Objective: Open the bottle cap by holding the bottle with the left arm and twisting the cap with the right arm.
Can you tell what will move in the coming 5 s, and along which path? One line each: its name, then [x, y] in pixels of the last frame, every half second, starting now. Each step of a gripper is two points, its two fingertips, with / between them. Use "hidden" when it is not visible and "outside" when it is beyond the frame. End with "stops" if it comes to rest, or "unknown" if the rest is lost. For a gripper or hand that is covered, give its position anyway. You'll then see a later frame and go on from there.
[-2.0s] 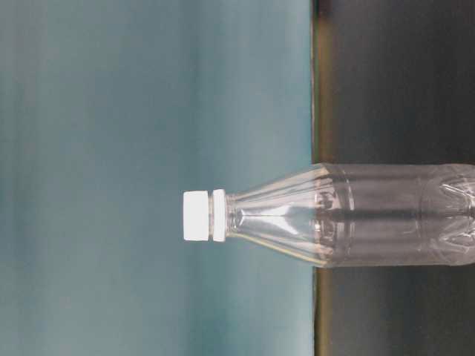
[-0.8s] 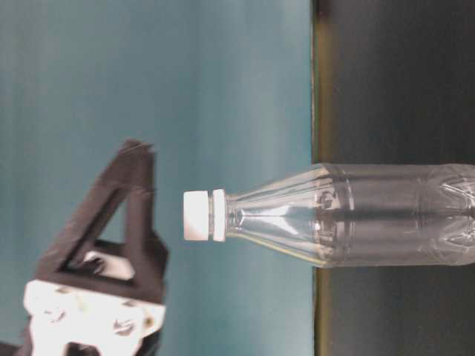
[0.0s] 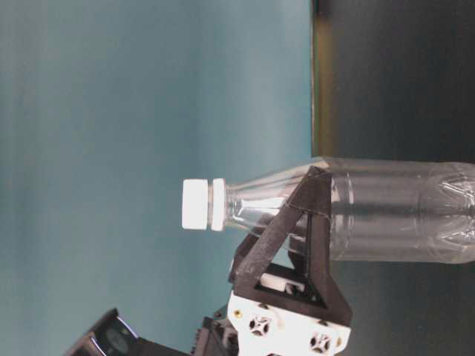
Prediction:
clear plastic bottle with white cap: [349, 209] [349, 205] [348, 217] [347, 218] [347, 220] [347, 220] [347, 221] [347, 222] [347, 222] [347, 223] [347, 226]
left gripper: outside outside outside outside outside [99, 61]/[139, 41] [109, 201]/[142, 146] [172, 254]/[190, 193] [198, 239]/[206, 202] [200, 230]/[200, 210] [203, 219]/[199, 234]
right gripper: [320, 169]/[286, 203] [363, 154]/[321, 191] [437, 173]/[382, 201] [451, 177]/[401, 202] [452, 178]/[402, 205] [452, 178]/[402, 205] [452, 179]/[402, 206] [452, 179]/[402, 206] [452, 180]/[402, 206] [452, 181]/[402, 208] [453, 184]/[402, 211]

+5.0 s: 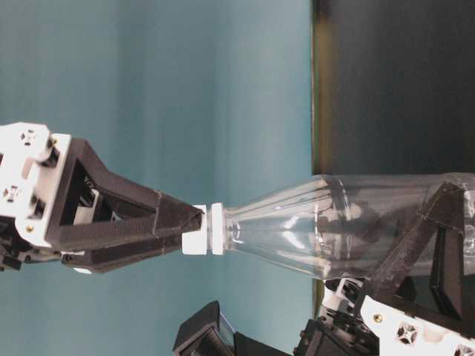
left gripper: [203, 219]/[199, 234] [204, 216]/[199, 237] [166, 215]/[173, 221] [118, 214]/[139, 201] [70, 214]/[106, 181] [114, 231]/[143, 185] [182, 252]/[197, 197] [202, 243]/[208, 207] [205, 228]/[202, 217] [207, 218]/[200, 233] [210, 213]/[201, 238]

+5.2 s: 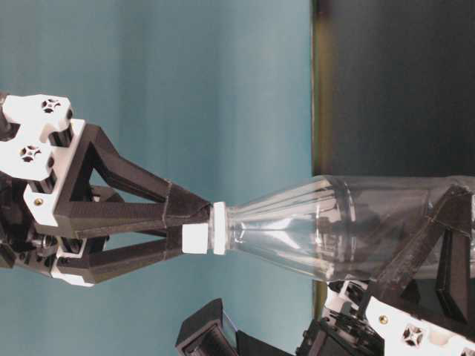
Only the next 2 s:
left gripper: [211, 211]/[202, 239] [213, 209]/[206, 249] [200, 197]/[193, 234] [168, 169]/[156, 183] [136, 142]/[120, 132]

